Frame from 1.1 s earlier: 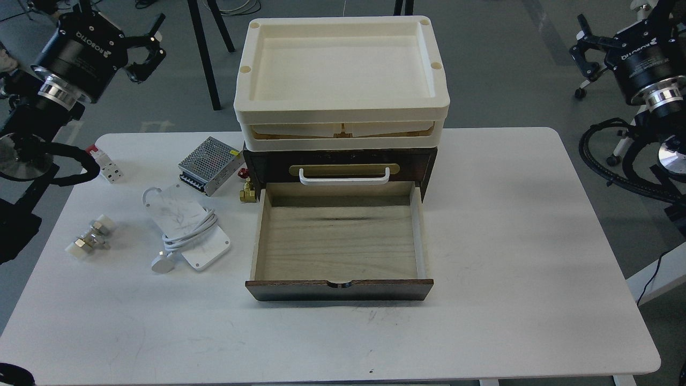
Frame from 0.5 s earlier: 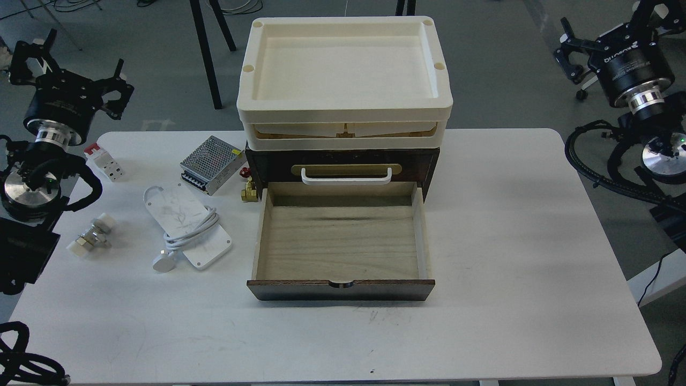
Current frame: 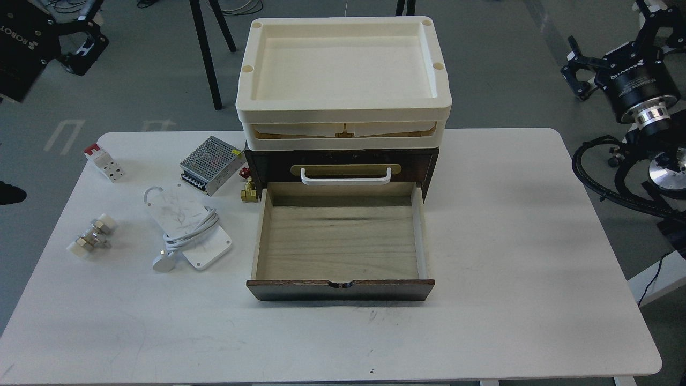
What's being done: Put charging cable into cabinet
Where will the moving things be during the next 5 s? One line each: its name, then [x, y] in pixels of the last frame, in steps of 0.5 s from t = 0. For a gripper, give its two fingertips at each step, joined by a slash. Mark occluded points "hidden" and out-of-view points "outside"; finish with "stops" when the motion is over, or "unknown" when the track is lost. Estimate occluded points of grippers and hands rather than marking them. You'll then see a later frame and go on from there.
white power strip with coiled cable: [188, 228] [188, 228] [188, 228] [188, 228] [188, 228] [188, 228] [184, 226] [190, 215] [254, 201] [300, 206] [317, 218]
robot's left gripper: outside [213, 170]/[183, 165] [204, 237]/[174, 214] [217, 230]/[189, 213] [217, 238]/[192, 220] [214, 232]/[199, 221] [210, 232]/[209, 232] [171, 206]/[171, 206] [217, 163]/[217, 163] [289, 188]/[289, 188] [308, 201]/[307, 201]
robot's right gripper: [639, 2]/[576, 38] [673, 14]/[606, 47] [672, 21]/[606, 53] [673, 27]/[608, 58] [674, 32]/[609, 62] [684, 33]/[618, 63] outside/[623, 64] outside/[625, 63] outside/[629, 70] outside/[633, 75] outside/[632, 77]

